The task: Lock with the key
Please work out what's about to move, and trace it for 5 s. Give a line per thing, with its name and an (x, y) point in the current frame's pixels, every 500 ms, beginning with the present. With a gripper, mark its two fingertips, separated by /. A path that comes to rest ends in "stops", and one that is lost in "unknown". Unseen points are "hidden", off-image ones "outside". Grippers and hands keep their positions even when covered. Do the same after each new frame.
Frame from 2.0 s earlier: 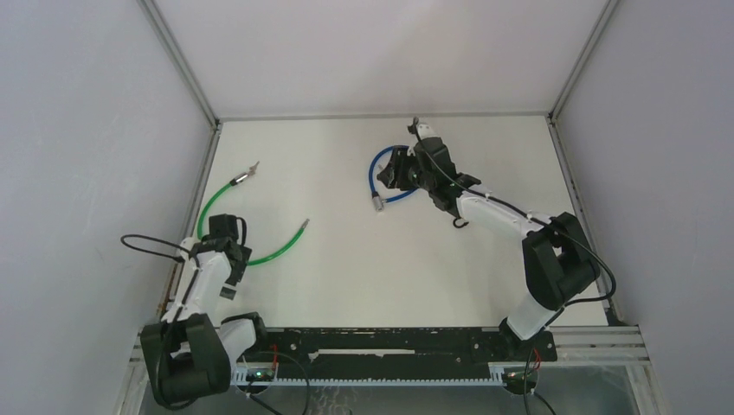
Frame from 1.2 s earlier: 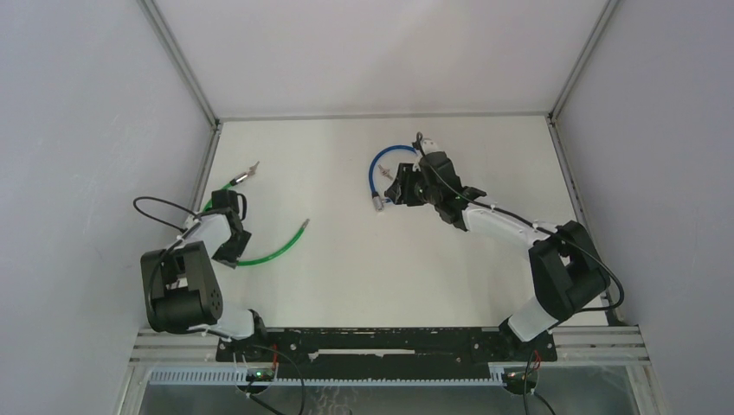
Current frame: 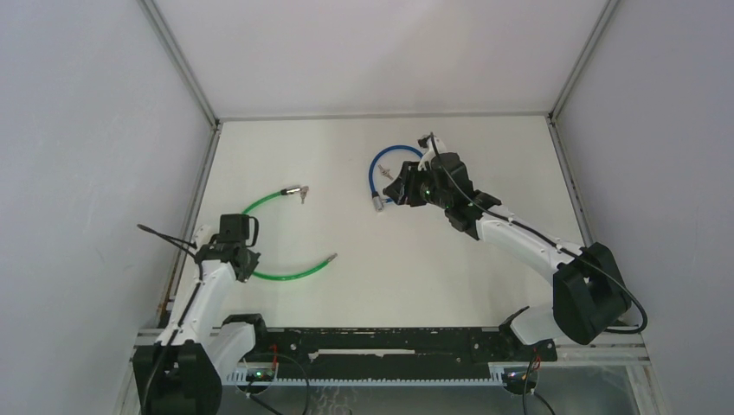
green cable lock with keys: (272, 234) (275, 236) (276, 232) (280, 229) (283, 228) (283, 226) (282, 225) (285, 228) (308, 244) (335, 255) (336, 255)
robot's left gripper: (247, 269)/(247, 269) (231, 276)/(247, 248) (242, 268)/(245, 263) (264, 265)/(264, 265) (271, 264)/(271, 264) (271, 266)/(271, 266) (270, 266)/(270, 266) (267, 267)/(269, 258) (252, 257)/(269, 234) (269, 248)/(289, 236) (280, 250)/(295, 245)
robot's right gripper: (385, 191)/(397, 190) (384, 192)/(396, 191) (383, 193)/(395, 192) (370, 221)/(385, 228) (331, 243)/(349, 259) (328, 241)/(329, 242) (322, 233)/(327, 238) (330, 238)/(330, 238) (348, 226)/(348, 226) (380, 238)/(380, 238) (388, 233)/(388, 233)

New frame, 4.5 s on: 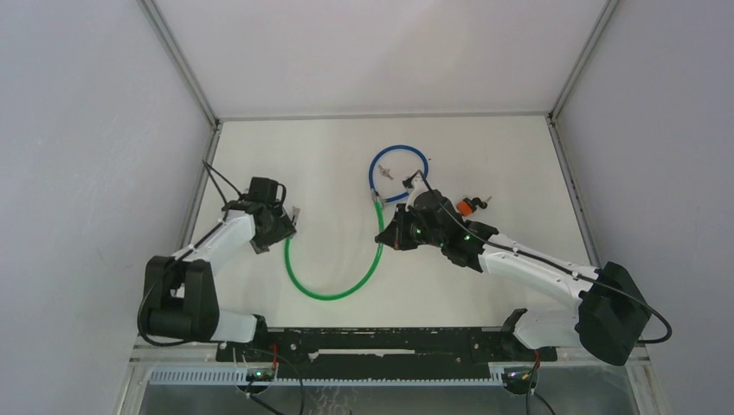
robot's left gripper: (269, 248)/(289, 237) (281, 250)/(295, 245) (290, 243)/(290, 243) (313, 221)/(313, 221) (322, 217)/(322, 217) (326, 218)/(326, 218) (323, 217)/(323, 217) (323, 220)/(323, 220) stops
robot's right gripper: (381, 238)/(381, 238) (388, 233)/(388, 233) (393, 232)/(393, 232) (386, 244)/(386, 244) (364, 261)/(364, 261) (355, 252)/(355, 252) (357, 247)/(357, 247) (356, 247)/(356, 247) (353, 247)/(353, 247) stops

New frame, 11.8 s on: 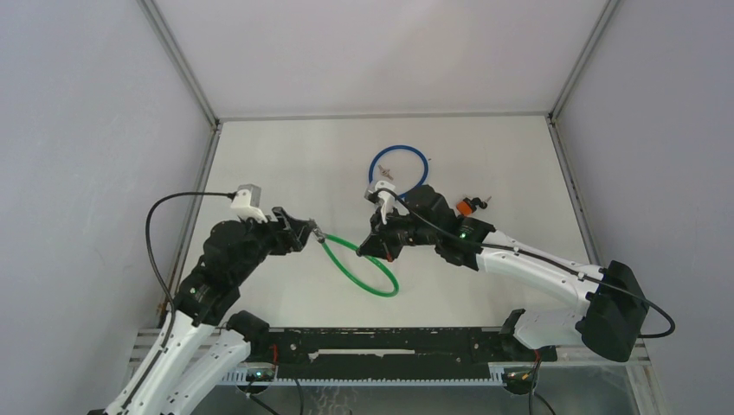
green cable lock with keys: (359, 260) (359, 260) (360, 260) (360, 261) (360, 262) (362, 265) (367, 272) (375, 279) (383, 280) stops
robot's left gripper: (291, 224)/(312, 222) (306, 243)/(320, 241) (314, 241)/(332, 242) (321, 236)/(335, 239) (327, 235)/(332, 237) (328, 240)/(333, 242) (330, 244)/(335, 245) (329, 244)/(335, 245) (323, 236)/(329, 237) stops
robot's right gripper: (360, 248)/(360, 248) (361, 245)/(361, 245) (361, 245)/(361, 245) (361, 245)/(361, 245) (360, 245)/(360, 245) (362, 249)/(362, 249) (352, 254)/(358, 245) (356, 246)/(362, 239) (390, 207)/(410, 200) (463, 214)/(488, 220) (451, 255)/(471, 260)

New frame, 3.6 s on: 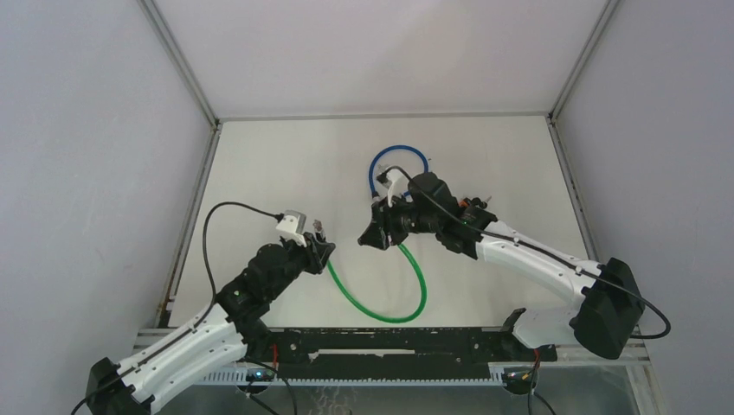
green cable lock with keys: (377, 276) (385, 281) (388, 283) (386, 282) (378, 283) (363, 288) (352, 291) (351, 288) stops
robot's left gripper: (328, 242)/(333, 243) (321, 235)/(327, 236) (319, 235)/(325, 236) (319, 235)/(324, 236) (326, 238)/(331, 240) (338, 238)/(343, 241) stops
robot's right gripper: (361, 238)/(371, 231) (408, 198)/(430, 193) (460, 230)/(483, 234) (443, 264)/(462, 269) (423, 275)/(424, 275) (381, 294)/(382, 293) (369, 298)/(370, 297) (369, 288)/(370, 287) stops

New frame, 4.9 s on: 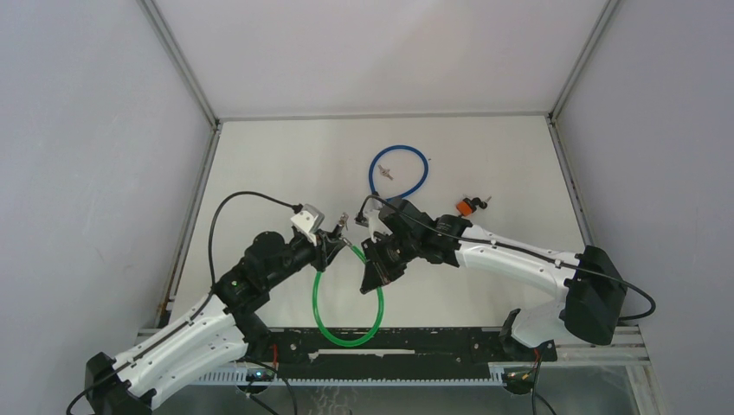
green cable lock with keys: (347, 285) (347, 285) (346, 284) (344, 285) (343, 286) (344, 287) (345, 288) (350, 281) (356, 274) (362, 273) (370, 277)
robot's left gripper: (341, 237)/(346, 240) (341, 237)/(346, 240) (341, 236)/(346, 240) (343, 239)/(348, 243) (340, 238)/(346, 242) (343, 240)/(347, 244) (344, 241)/(348, 245) (346, 238)/(351, 242) (351, 230)/(356, 234) (358, 229)/(363, 233) (370, 236)/(374, 239)
robot's right gripper: (364, 290)/(366, 289) (362, 288)/(364, 288) (362, 284)/(364, 284) (360, 286)/(362, 285) (356, 286)/(358, 285) (359, 285)/(361, 285) (363, 283)/(364, 283) (367, 278)/(369, 277) (372, 268)/(374, 267) (379, 267)/(381, 266) (391, 272)/(393, 271)

